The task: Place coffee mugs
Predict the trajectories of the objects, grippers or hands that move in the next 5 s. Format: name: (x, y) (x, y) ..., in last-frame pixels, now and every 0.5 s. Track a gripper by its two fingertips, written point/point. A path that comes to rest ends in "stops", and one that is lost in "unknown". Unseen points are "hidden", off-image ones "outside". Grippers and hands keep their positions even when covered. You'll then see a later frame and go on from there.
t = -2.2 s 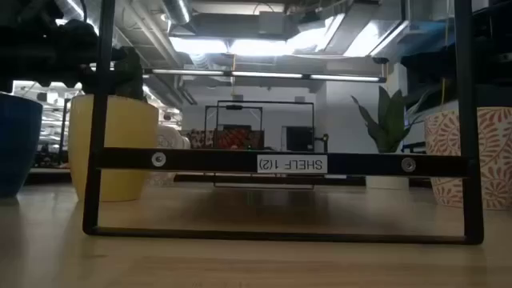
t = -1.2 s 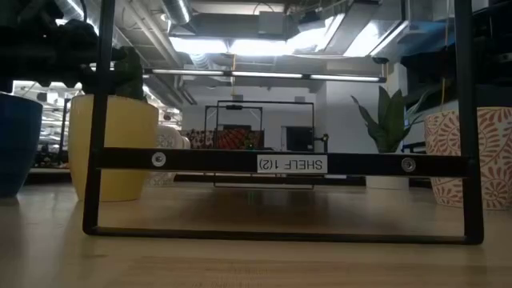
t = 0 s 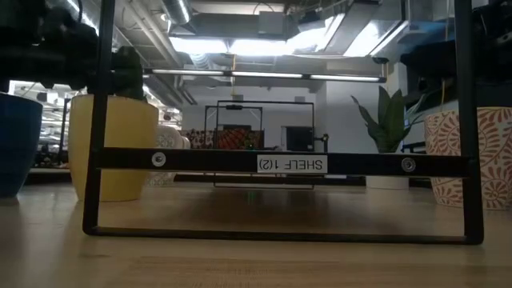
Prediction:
blue and white mug: (6, 145) (6, 145) (6, 145) (6, 145) (6, 145) (8, 140) (17, 118) (27, 95) (95, 55) (203, 2) (266, 76)
robot's left gripper: (143, 80)/(137, 65) (145, 88)/(145, 71) (140, 22)/(132, 1) outside (61, 57)/(58, 36) (36, 107)/(24, 95) (14, 144)/(4, 139) (21, 132)/(21, 132) (68, 36)/(69, 35) (192, 17)/(193, 16) (254, 90)/(254, 90)
robot's right gripper: (417, 50)/(406, 58) (401, 63)/(396, 72) (398, 66)/(395, 75) (398, 69)/(395, 77) (398, 79)/(395, 87) (398, 82)/(395, 89) stops

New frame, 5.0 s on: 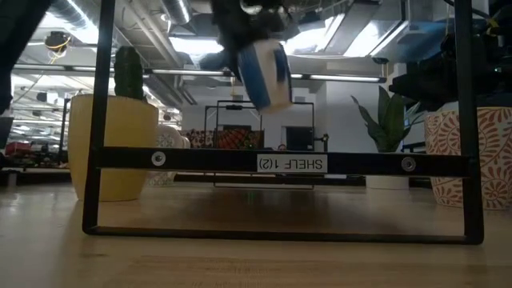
blue and white mug: (266, 76) (284, 120) (288, 120) (292, 120) (294, 121) (297, 121) (296, 123) (296, 125) (297, 127) (301, 127) (304, 128)
robot's left gripper: (254, 90)/(254, 90) (269, 127)/(270, 127) (276, 125)/(277, 124) (271, 126)/(272, 126) (273, 125)/(274, 125) (274, 125)/(275, 125) (270, 126)/(271, 126) (272, 136)/(273, 136) (271, 136)/(278, 135) (273, 132)/(284, 128) (274, 105)/(285, 102)

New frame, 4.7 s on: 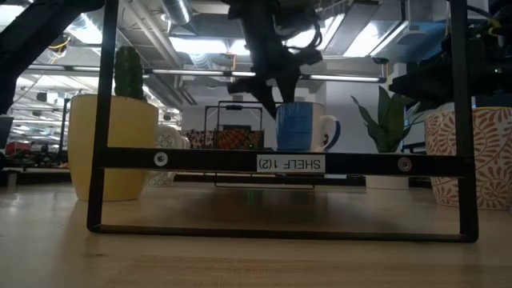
robot's left gripper: (280, 120)/(291, 116) (270, 96)/(280, 93) (271, 46)/(281, 38) outside outside outside outside outside outside outside outside
robot's right gripper: (397, 85)/(395, 91) (397, 85)/(395, 90) (402, 48)/(398, 53) (373, 52)/(367, 55) (404, 75)/(392, 80) (376, 98)/(370, 97) (338, 113)/(338, 111) (325, 114)/(325, 113) (321, 116)/(323, 113) (361, 84)/(356, 86) (485, 58)/(475, 66)

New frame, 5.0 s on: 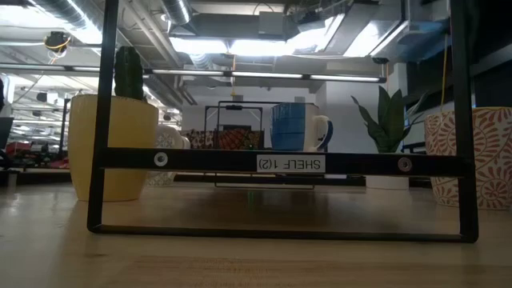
red leaf-patterned mug: (474, 158) (474, 158) (474, 158) (474, 158) (474, 158) (472, 157) (459, 149) (440, 137) (421, 118) (394, 98) (379, 85)
robot's left gripper: outside outside outside outside outside outside outside (286, 12)/(277, 4) (321, 39)/(308, 42) (344, 26)/(327, 38) (355, 40)/(338, 55)
robot's right gripper: (485, 58)/(475, 66) outside outside outside outside outside outside (504, 113)/(499, 115) (473, 95)/(471, 98) (443, 87)/(441, 90) (419, 64)/(417, 67)

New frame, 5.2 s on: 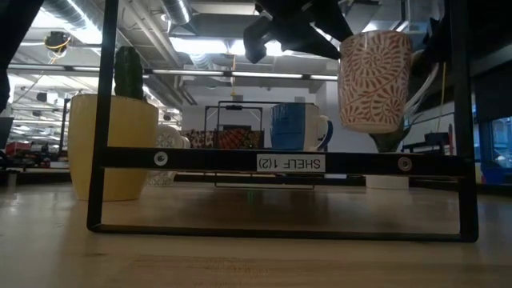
red leaf-patterned mug: (377, 82) (379, 80) (374, 82) (371, 76) (362, 82) (332, 91) (302, 100) (246, 92) (224, 110) (230, 122) (236, 126)
robot's left gripper: (353, 42)/(340, 53) (350, 42)/(344, 47) (346, 48)/(341, 52) (336, 57)/(334, 58) (326, 70)/(326, 70) (318, 70)/(317, 70) (294, 71)/(294, 71) (216, 61)/(216, 61) (204, 89)/(204, 89) (206, 109)/(206, 109) (215, 115)/(215, 115)
robot's right gripper: (420, 62)/(418, 65) (420, 59)/(418, 62) (406, 60)/(404, 63) (385, 41)/(383, 45) (380, 43)/(375, 50) (381, 18)/(372, 35) (387, 10)/(381, 24) (390, 18)/(383, 30) (387, 21)/(382, 31) stops

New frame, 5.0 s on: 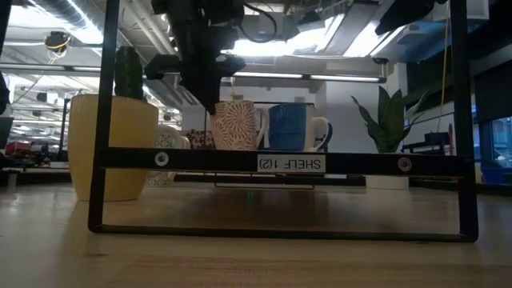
robot's left gripper: (215, 115)/(215, 115) (217, 115)/(213, 116) (225, 112)/(220, 113) (232, 99)/(228, 100) (233, 65)/(229, 65) outside outside outside outside outside (284, 1)/outside
robot's right gripper: (384, 21)/(380, 31) (384, 22)/(381, 31) (384, 22)/(381, 31) (385, 22)/(381, 31) (386, 21)/(381, 31) (472, 42)/(444, 64) outside outside outside outside (470, 84)/(470, 85)

